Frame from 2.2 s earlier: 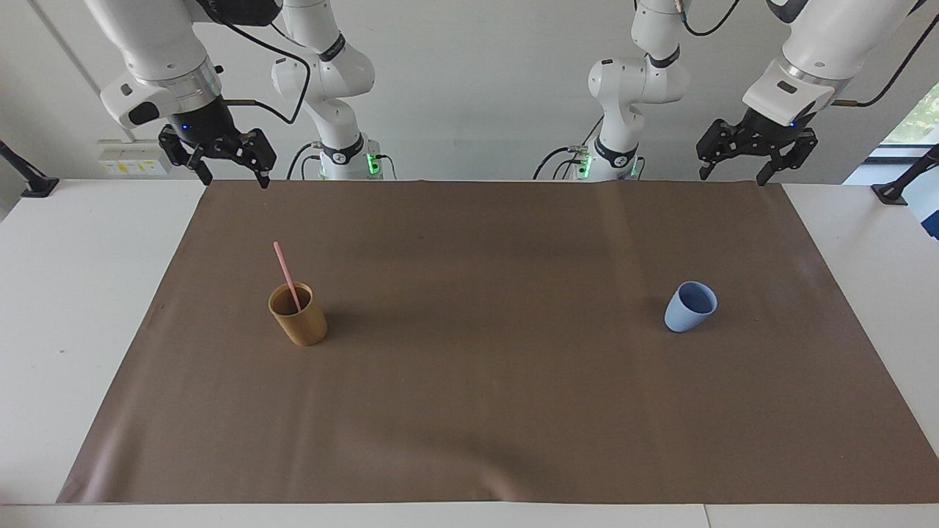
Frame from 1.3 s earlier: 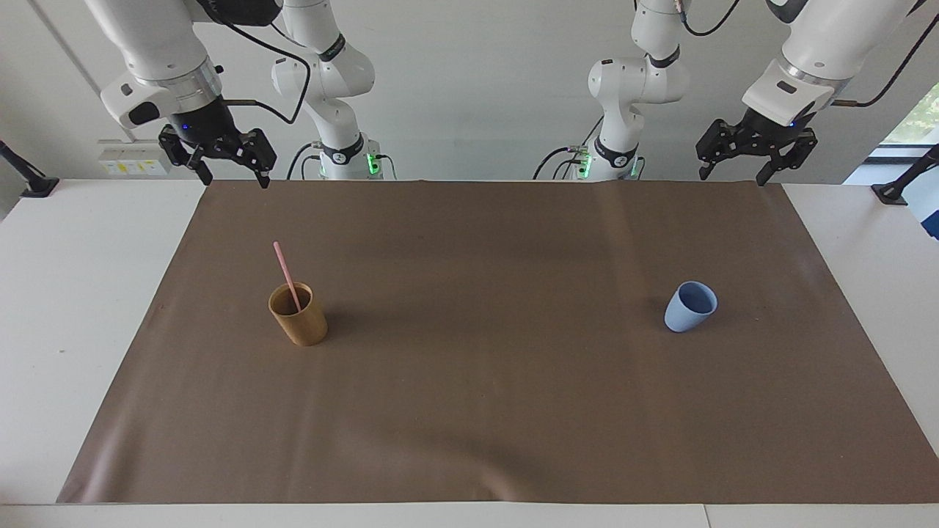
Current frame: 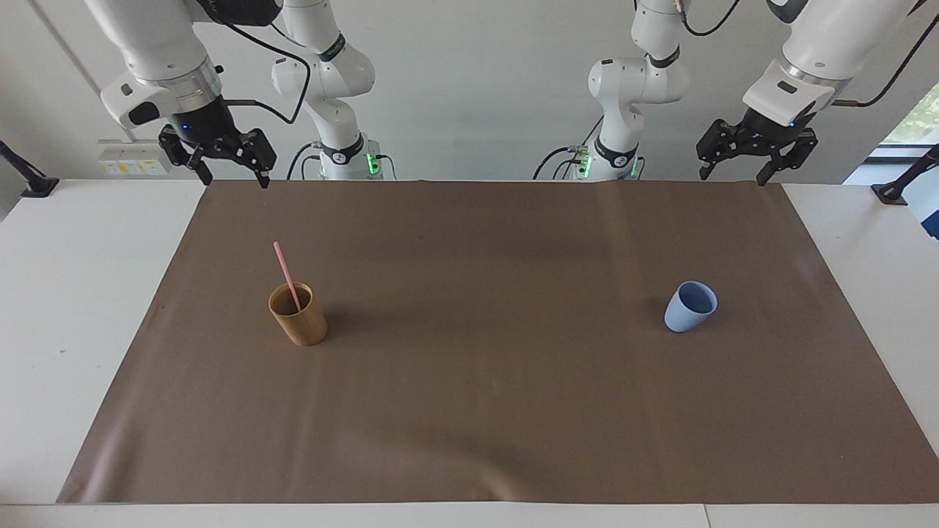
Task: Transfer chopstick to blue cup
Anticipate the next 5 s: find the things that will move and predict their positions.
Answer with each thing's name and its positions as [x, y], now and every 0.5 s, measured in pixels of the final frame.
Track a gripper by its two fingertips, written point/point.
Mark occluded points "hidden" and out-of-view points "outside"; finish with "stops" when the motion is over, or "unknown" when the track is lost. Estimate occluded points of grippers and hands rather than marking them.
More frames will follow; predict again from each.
blue cup: [690, 307] [690, 307] [690, 307] [690, 307] [690, 307] [690, 307] [690, 307] [690, 307] [690, 307] [688, 305] [665, 297]
robot's left gripper: [707, 176]/[760, 180] [707, 176]/[760, 180] [707, 176]/[760, 180] [707, 176]/[760, 181] [724, 216]/[775, 218] [712, 255]/[758, 257] [704, 281]/[748, 283] [704, 297]/[746, 299] [701, 304]/[733, 305] [703, 306]/[712, 306] [695, 296]/[697, 296]
robot's right gripper: [211, 181]/[264, 184] [211, 181]/[264, 184] [211, 181]/[264, 184] [211, 181]/[264, 184] [211, 182]/[265, 185] [237, 217]/[288, 218] [257, 251]/[305, 247] [256, 250]/[304, 247] [256, 251]/[304, 247] [257, 252]/[304, 248] [270, 258]/[293, 256]

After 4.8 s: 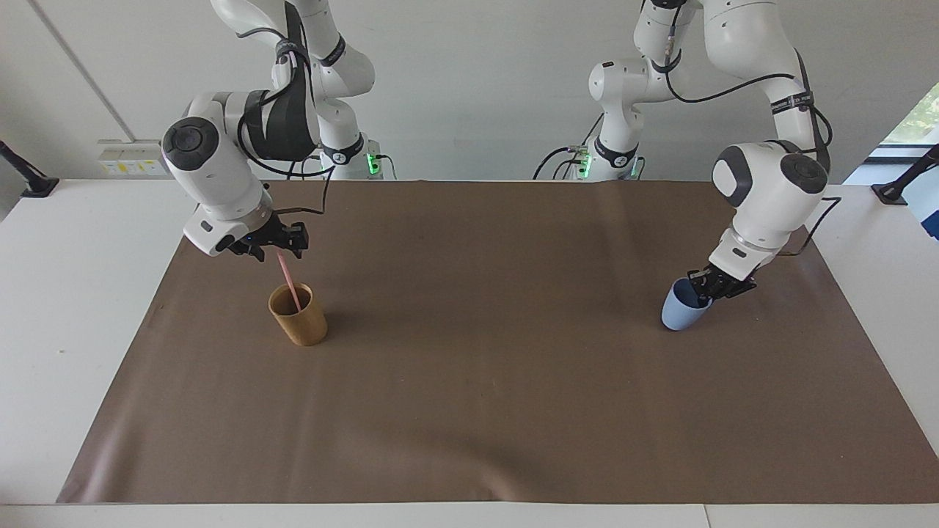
pink chopstick: [291, 289] [288, 289] [288, 288] [284, 266] [274, 234] [273, 223] [276, 223] [299, 214] [367, 195] [425, 194] [457, 207]
blue cup: [685, 304] [631, 285] [548, 272] [486, 270] [471, 270] stops
robot's left gripper: [703, 304]/[706, 305] [648, 286]/[650, 286] [561, 270]/[563, 271] [501, 270]/[503, 270] [486, 269]/[489, 270] [473, 267]/[483, 267] [464, 264]/[503, 267] [528, 260]/[574, 266] [636, 219]/[687, 225] [702, 188]/[755, 195] [704, 184]/[758, 190]
robot's right gripper: [263, 257]/[299, 254] [280, 257]/[284, 257] [279, 254]/[284, 254] [272, 226]/[277, 225] [262, 186]/[266, 185] [261, 177]/[266, 176] [263, 177]/[268, 177] [288, 169]/[293, 168] [359, 148]/[363, 147] [422, 148]/[426, 147] [454, 165]/[458, 164]

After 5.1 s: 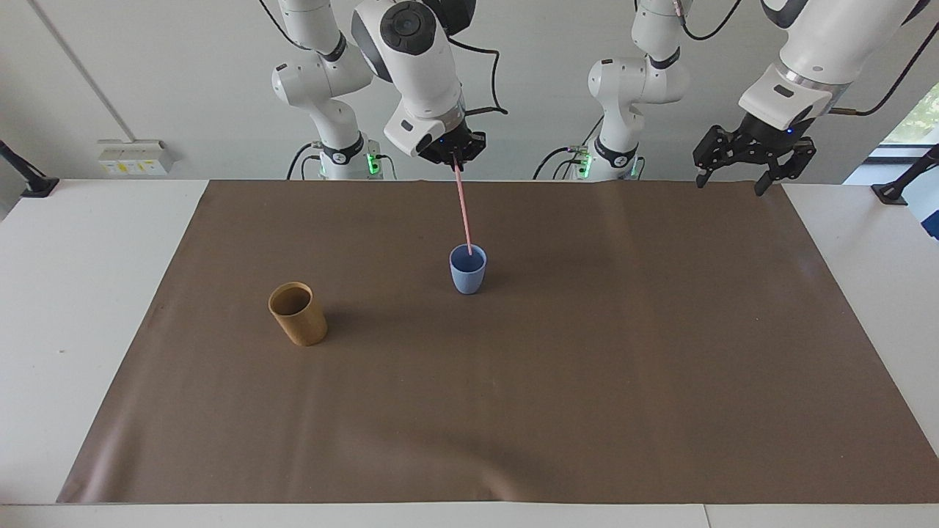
pink chopstick: [464, 210] [461, 227] [466, 234] [466, 242] stops
robot's right gripper: [456, 169]/[460, 168] [456, 186]/[459, 186] [460, 191]/[464, 191] [448, 190]/[477, 188] [399, 179]/[446, 178] [326, 182]/[378, 186] [270, 162]/[323, 170] [226, 155]/[276, 165] [209, 168]/[260, 175] [207, 165]/[259, 172] [208, 181]/[260, 188]

